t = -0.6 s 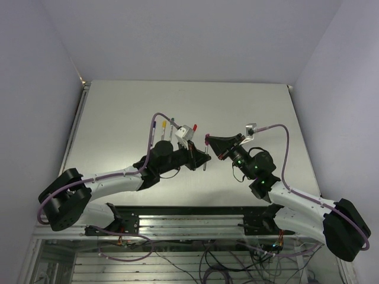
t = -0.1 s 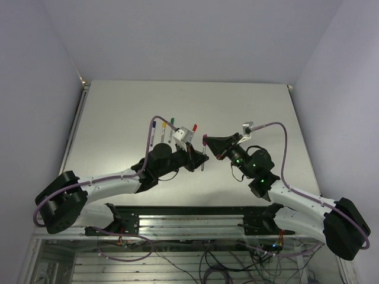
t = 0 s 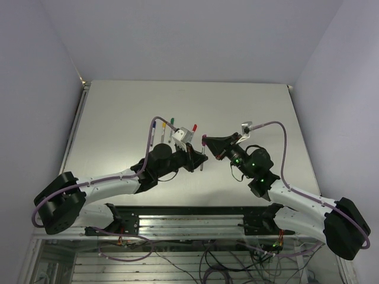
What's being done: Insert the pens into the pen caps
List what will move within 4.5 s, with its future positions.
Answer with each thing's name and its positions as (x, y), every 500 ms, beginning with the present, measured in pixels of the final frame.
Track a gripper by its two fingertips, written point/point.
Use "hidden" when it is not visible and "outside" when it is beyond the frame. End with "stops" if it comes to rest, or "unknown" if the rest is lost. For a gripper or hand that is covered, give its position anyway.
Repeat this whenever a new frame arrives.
white pen with purple cap: (203, 153) (197, 150) (191, 146) (184, 143) (182, 131) stops
robot's left gripper: (206, 155)/(206, 155) (199, 155)/(199, 155) (198, 149)/(198, 149) (185, 148)/(185, 148) (180, 134)/(180, 134) (180, 133)/(182, 133) (179, 134)/(182, 134) (180, 128)/(182, 129) (167, 130)/(169, 131) (143, 140)/(146, 140)
robot's right gripper: (204, 139)/(204, 139) (198, 142)/(198, 141) (194, 138)/(200, 136) (210, 134)/(218, 133) (217, 147)/(225, 148) (218, 150)/(225, 150) (217, 150)/(224, 150) (218, 149)/(225, 149) (249, 136)/(255, 138) (254, 138)/(266, 146)

